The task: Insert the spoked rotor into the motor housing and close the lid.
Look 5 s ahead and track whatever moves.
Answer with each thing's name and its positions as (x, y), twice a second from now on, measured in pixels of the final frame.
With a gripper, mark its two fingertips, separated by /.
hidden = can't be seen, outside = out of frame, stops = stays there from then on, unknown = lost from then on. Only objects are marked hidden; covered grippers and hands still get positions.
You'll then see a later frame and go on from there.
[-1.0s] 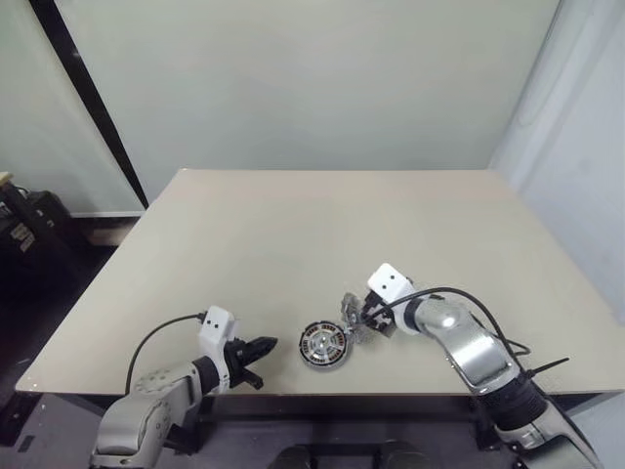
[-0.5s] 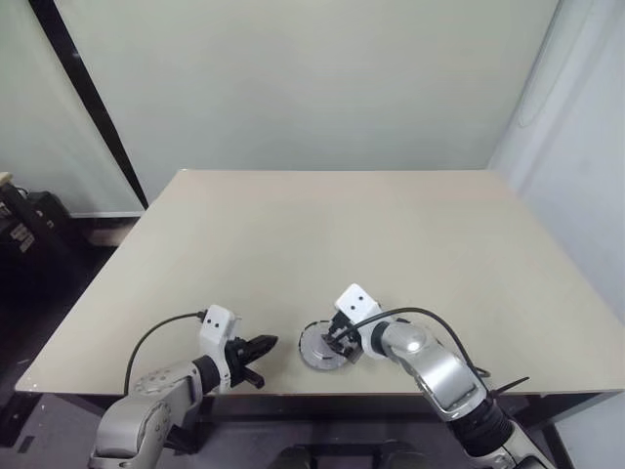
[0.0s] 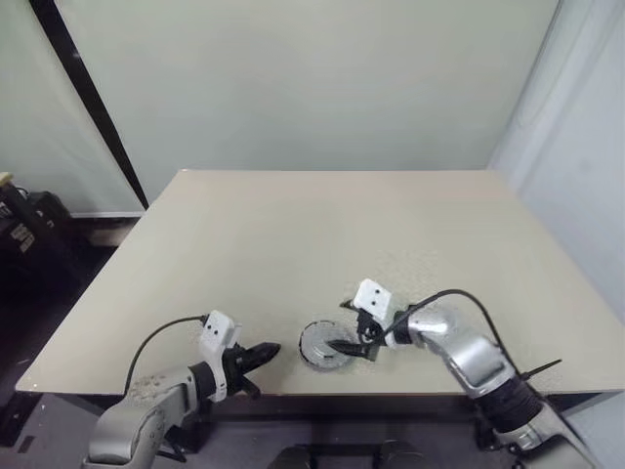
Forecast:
left gripper: (280, 345)/(277, 349) (285, 349)/(282, 352) (282, 350)/(279, 353) (282, 346)/(279, 349) (287, 342)/(284, 346) (297, 339)/(294, 342) (306, 343)/(303, 346) stops
right gripper: (326, 343)/(340, 306) (326, 363)/(330, 322) (319, 359)/(324, 321) (317, 352)/(325, 320) (316, 352)/(326, 320) (315, 352)/(326, 320) (315, 352)/(327, 320) (315, 342)/(329, 310) (339, 330)/(345, 325) (338, 331)/(346, 338) (332, 331)/(347, 344)

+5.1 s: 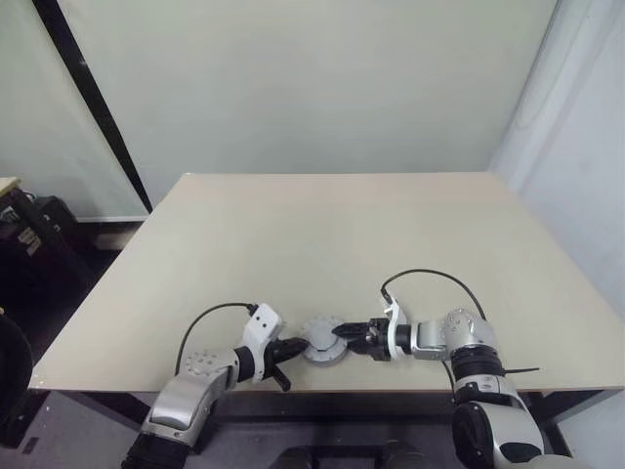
gray motor lid: (323, 337) (319, 334) (312, 336) (304, 315) (297, 312) (300, 313) (294, 311) (260, 299) (241, 297) (218, 303) (209, 311)
round motor housing with rotor: (325, 343) (321, 339) (314, 341) (306, 320) (299, 318) (301, 319) (295, 316) (262, 303) (242, 300) (220, 307) (211, 315)
left gripper: (310, 342)/(307, 345) (302, 339)/(303, 343) (270, 312)/(296, 320) (276, 316)/(286, 318) (295, 309)/(292, 322) (298, 303)/(294, 318) (290, 299)/(288, 314) (260, 288)/(259, 302) (245, 286)/(243, 300) (221, 293)/(221, 306) (210, 300)/(212, 312)
right gripper: (331, 331)/(347, 345) (336, 328)/(342, 336) (331, 331)/(338, 339) (323, 315)/(327, 324) (318, 312)/(321, 322) (318, 313)/(323, 325) (316, 309)/(329, 319) (320, 314)/(339, 293) (313, 338)/(328, 302) (317, 339)/(331, 304) (318, 339)/(334, 305)

